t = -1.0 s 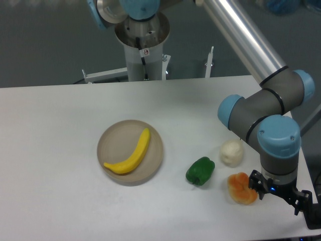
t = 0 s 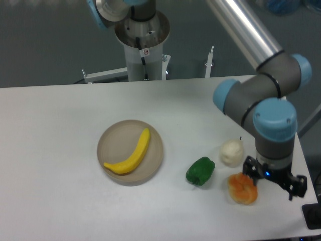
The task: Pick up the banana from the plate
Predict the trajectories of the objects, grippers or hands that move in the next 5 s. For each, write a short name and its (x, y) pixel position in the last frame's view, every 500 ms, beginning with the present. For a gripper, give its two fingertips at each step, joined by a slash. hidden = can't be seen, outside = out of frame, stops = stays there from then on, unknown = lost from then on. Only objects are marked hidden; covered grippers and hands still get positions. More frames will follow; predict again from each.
yellow banana: (132, 156) (132, 156) (132, 156) (132, 156) (132, 156) (132, 156) (132, 156) (132, 156) (137, 155) (145, 154) (152, 153)
robot gripper: (255, 185)/(290, 200) (225, 145)/(260, 160) (181, 134)/(213, 146) (147, 136)/(176, 147) (136, 141)/(163, 152) (130, 144)/(155, 155) (129, 146)/(151, 155) (129, 148)/(147, 156) (135, 148)/(151, 155) (146, 148)/(159, 154) (156, 148)/(167, 152)

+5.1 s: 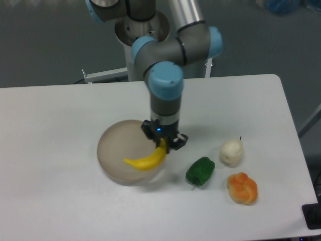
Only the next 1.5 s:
yellow banana: (153, 153) (187, 145) (222, 135) (236, 137)
robot gripper: (157, 148)/(168, 152) (192, 139)/(203, 144) (228, 131)/(240, 137) (242, 133)/(254, 138)

